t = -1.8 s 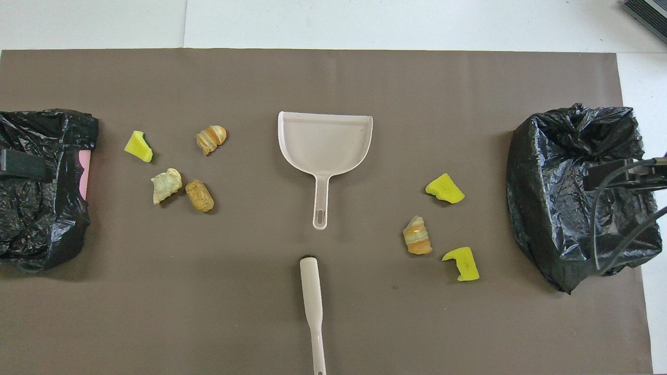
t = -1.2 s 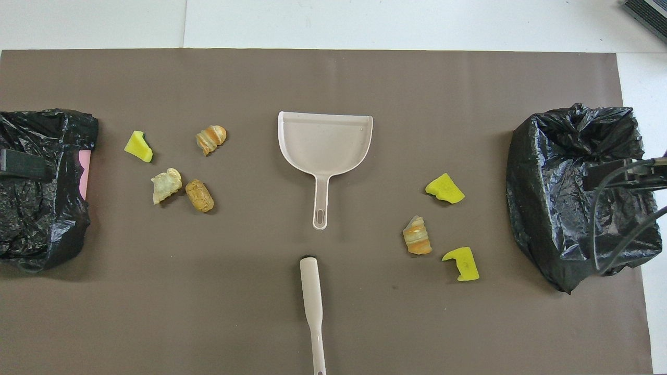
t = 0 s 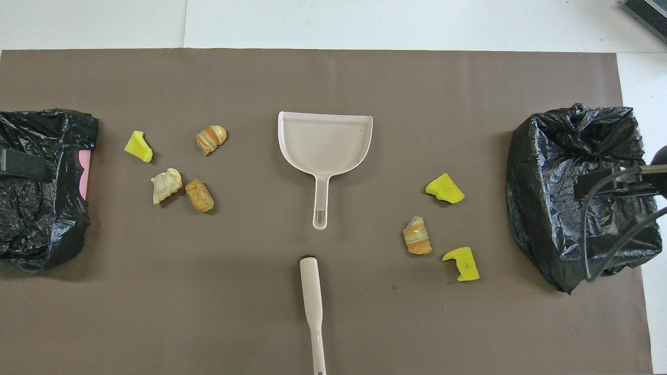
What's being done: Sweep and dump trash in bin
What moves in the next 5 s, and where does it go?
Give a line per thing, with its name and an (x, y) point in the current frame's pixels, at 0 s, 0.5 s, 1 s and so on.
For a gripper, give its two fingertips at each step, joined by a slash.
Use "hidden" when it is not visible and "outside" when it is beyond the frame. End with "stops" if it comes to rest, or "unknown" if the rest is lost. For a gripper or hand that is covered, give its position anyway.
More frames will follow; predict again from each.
robot's left gripper: (44, 175)/outside (44, 175)/outside (44, 175)/outside (44, 175)/outside (44, 175)/outside (44, 175)/outside (44, 175)/outside (44, 175)/outside (44, 175)/outside (63, 176)/(1, 181) (119, 205)/(63, 205)
robot's right gripper: (637, 191)/(578, 192) (587, 214)/(533, 220) (515, 234)/(464, 244) (444, 261)/(395, 269) (365, 311)/(319, 314) (343, 332)/(301, 331) (346, 286)/(303, 282) (364, 203)/(322, 196) (356, 184)/(318, 178) (344, 186)/(306, 182) (330, 203)/(305, 202)

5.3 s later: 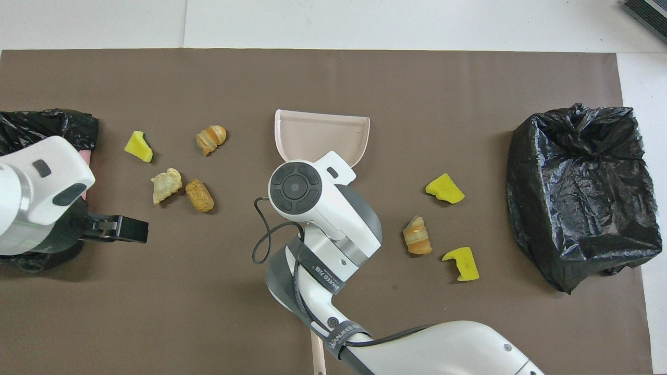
beige dustpan: (320, 152) (322, 152) (336, 147) (346, 149) (347, 161) (349, 173) (354, 176) (361, 178) (363, 183) (352, 198) (350, 208)
beige hand brush: (314, 316) (314, 316) (314, 316) (314, 316) (314, 316) (314, 316) (313, 317) (281, 303) (203, 261) (106, 191) (90, 155)
robot's left gripper: (141, 234)/(86, 232) (183, 289)/(132, 282) (206, 304)/(158, 295) (270, 311)/(225, 307) (329, 328)/(289, 327) (337, 349)/(297, 347) (321, 352)/(309, 351) (298, 350)/(286, 349) (216, 295)/(203, 296) (89, 221)/(75, 221) (91, 176)/(79, 175)
robot's right gripper: (323, 202)/(310, 202) (326, 199)/(311, 199) (345, 195)/(332, 195) (384, 182)/(371, 187) (397, 187)/(387, 197) (405, 189)/(399, 201) (413, 184)/(407, 197) (423, 179)/(419, 192) (421, 180)/(419, 194) (410, 188)/(410, 202) (407, 195)/(408, 208)

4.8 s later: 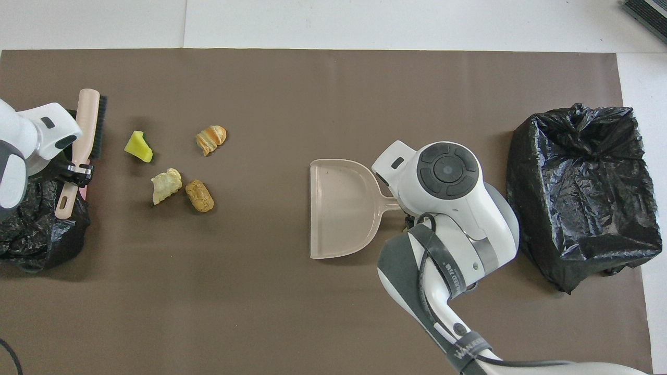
beige dustpan: (351, 207) (347, 210) (344, 210) (339, 211) (335, 213) (333, 214) stops
beige hand brush: (81, 150) (108, 163) (140, 191) (191, 208) (246, 222) (277, 229) (222, 263) (250, 276) (286, 255) (225, 202) (162, 145)
yellow sponge scrap: (139, 147) (139, 147) (165, 164) (216, 177) (269, 189) (307, 190) (312, 190) (312, 190) (309, 185) stops
pale bread chunk: (166, 184) (166, 184) (172, 187) (218, 197) (272, 209) (306, 211) (311, 211) (311, 211) (319, 208) stops
brown nugget: (199, 195) (199, 195) (202, 196) (237, 212) (259, 231) hidden (263, 239) (271, 238) (305, 235) stops
robot's left gripper: (80, 181)/(67, 180) (104, 187)/(92, 186) (137, 223)/(125, 222) (196, 236)/(185, 236) (253, 249)/(242, 249) (289, 257)/(279, 258) (230, 287)/(218, 290) (258, 307)/(247, 311) (297, 283)/(286, 284) (237, 234)/(226, 235) (156, 177)/(144, 175)
robot's right gripper: (408, 195)/(409, 208) (403, 197)/(404, 210) (400, 197)/(401, 210) (396, 197)/(397, 211) (390, 200)/(391, 213) (386, 202)/(387, 215) stops

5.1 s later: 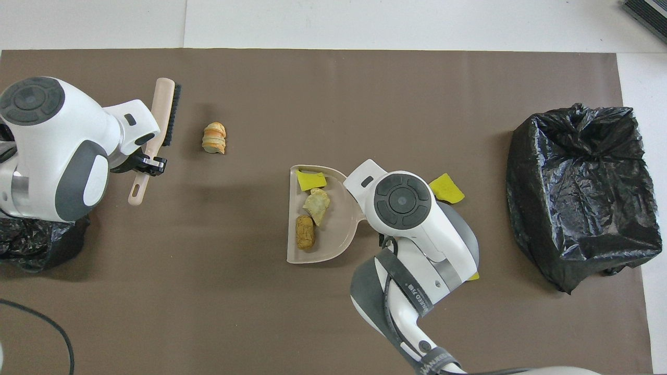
beige dustpan: (329, 214) (328, 214) (328, 213) (329, 213) (336, 211) (360, 204) (403, 198) (450, 206) (541, 198) (609, 198) (627, 195)
beige hand brush: (154, 138) (183, 147) (220, 176) (265, 222) (282, 242) (245, 251) (272, 293) (303, 305) (303, 312) stops
yellow sponge scrap: (311, 180) (311, 180) (311, 180) (315, 180) (335, 182) (357, 173) (395, 166) (435, 171) (518, 161) (583, 162) (594, 165)
striped croissant piece: (214, 139) (220, 142) (244, 163) (289, 200) (326, 215) (349, 207) (389, 202) (434, 208) (518, 199) (579, 200) (589, 201)
pale bread chunk: (317, 205) (316, 205) (316, 205) (321, 205) (344, 206) (367, 197) (410, 190) (455, 195) (543, 185) (607, 187) (617, 187)
brown nugget: (304, 232) (303, 232) (302, 231) (307, 234) (325, 243) (348, 236) (393, 231) (444, 239) (534, 232) (596, 232) (609, 228)
robot's left gripper: (152, 171)/(140, 168) (166, 165)/(156, 161) (213, 205)/(204, 202) (267, 256)/(257, 254) (285, 266)/(275, 264) (237, 272)/(223, 274) (278, 324)/(266, 324) (311, 336)/(300, 336) (312, 347)/(300, 348) (316, 342)/(296, 343) (285, 269)/(245, 282)
robot's right gripper: (384, 206)/(384, 219) (383, 208)/(382, 221) (383, 208)/(383, 221) (384, 208)/(384, 221) (386, 209)/(386, 222) (416, 196)/(415, 210) (467, 181)/(468, 195) (521, 179)/(526, 193) (619, 168)/(625, 184) outside outside

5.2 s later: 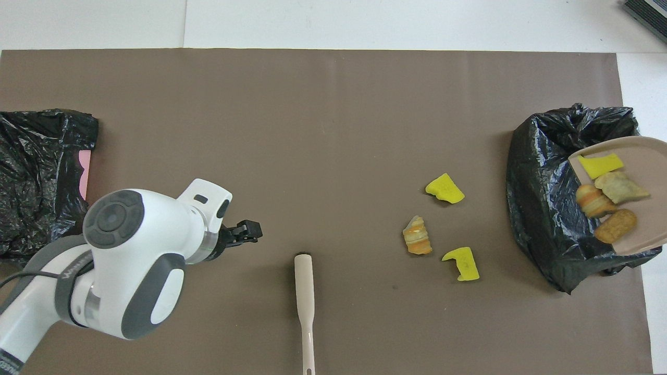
beige dustpan: (635, 194) (638, 195) (663, 196) (659, 193) (599, 180) (510, 162) (435, 149) (382, 147) (346, 156) (330, 157) (330, 156)
yellow sponge scrap: (599, 166) (592, 174) (615, 180) (621, 182) hidden (621, 182) hidden (621, 182) stops
striped croissant piece: (593, 201) (564, 210) (562, 210) (562, 210) hidden (562, 210) hidden hidden (562, 210) stops
pale bread chunk: (621, 187) (584, 206) (580, 208) (580, 208) hidden (580, 208) hidden (580, 208) stops
brown nugget: (615, 226) (592, 233) (598, 222) (597, 221) hidden hidden hidden (597, 221) stops
robot's left gripper: (251, 236)/(212, 251) (176, 219)/(135, 232) (105, 206)/(58, 215) (53, 202)/outside (43, 198)/outside (44, 198)/outside (59, 198)/outside (62, 196)/(2, 202) (63, 196)/(3, 202) (64, 197)/(4, 203) (60, 174)/(1, 181)
robot's right gripper: outside outside outside outside outside (582, 151)/(582, 166) (494, 164)/(488, 178) (418, 182)/(408, 191) (356, 204)/(343, 206) (341, 196)/(316, 196) (370, 208)/(327, 204)

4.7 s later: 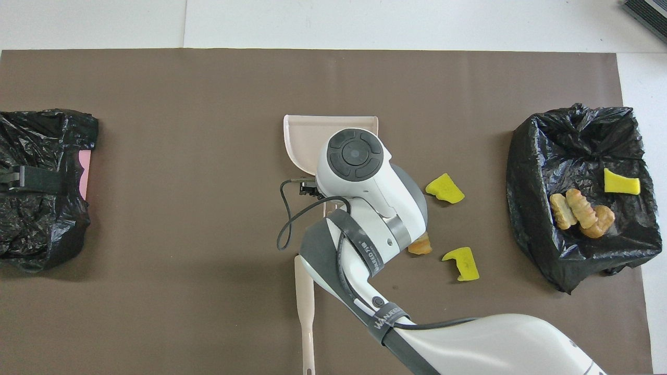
beige dustpan: (330, 156) (330, 156) (330, 156) (330, 156) (330, 156) (330, 156) (330, 156) (327, 157) (312, 155) (301, 159) (300, 159)
beige hand brush: (305, 312) (305, 312) (305, 312) (305, 312) (305, 312) (305, 312) (309, 314) (333, 317) (389, 311) (430, 314) (460, 326)
robot's left gripper: (60, 188)/(0, 195) (65, 162)/(6, 169) (105, 126)/(51, 132) (204, 121)/(156, 125) (297, 145)/(254, 148) (332, 178)/(292, 180) (345, 199)/(308, 200) (327, 208)/(319, 209) (304, 199)/(300, 199) (291, 212)/(275, 212) (298, 208)/(265, 208)
robot's right gripper: (352, 192)/(317, 191) (366, 229)/(322, 226) (353, 291)/(308, 288) (330, 326)/(288, 321) (327, 344)/(288, 341) (321, 345)/(293, 345) (314, 348)/(303, 348) (336, 356)/(325, 355) (387, 348)/(375, 343) (422, 345)/(411, 338) (455, 363)/(445, 356)

